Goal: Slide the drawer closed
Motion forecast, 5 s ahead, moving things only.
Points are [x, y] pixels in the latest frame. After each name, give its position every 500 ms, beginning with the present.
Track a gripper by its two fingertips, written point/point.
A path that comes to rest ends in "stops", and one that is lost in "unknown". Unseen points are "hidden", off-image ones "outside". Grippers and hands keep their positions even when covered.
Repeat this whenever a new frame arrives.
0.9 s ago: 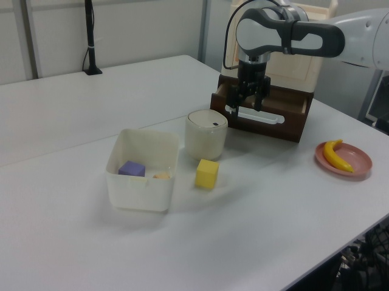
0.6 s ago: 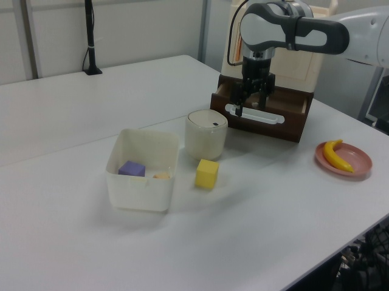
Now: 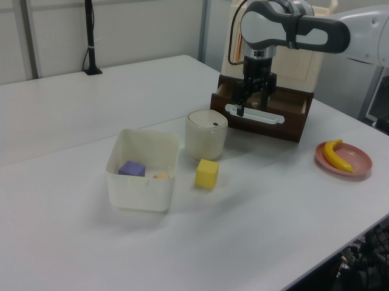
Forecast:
brown drawer with white handle: [260, 111] [260, 111] [260, 111] [260, 111] [260, 111] [262, 107] [265, 101] [266, 97] stops
gripper: [263, 108]/[241, 115] [263, 108]/[241, 115] [257, 116]/[246, 119] [262, 109]/[257, 109] [248, 123]/[248, 123] [252, 123]/[252, 123] [260, 109]/[260, 109] [261, 106]/[261, 106] [265, 99]/[264, 98] [270, 107]/[264, 107] [268, 98]/[245, 103]

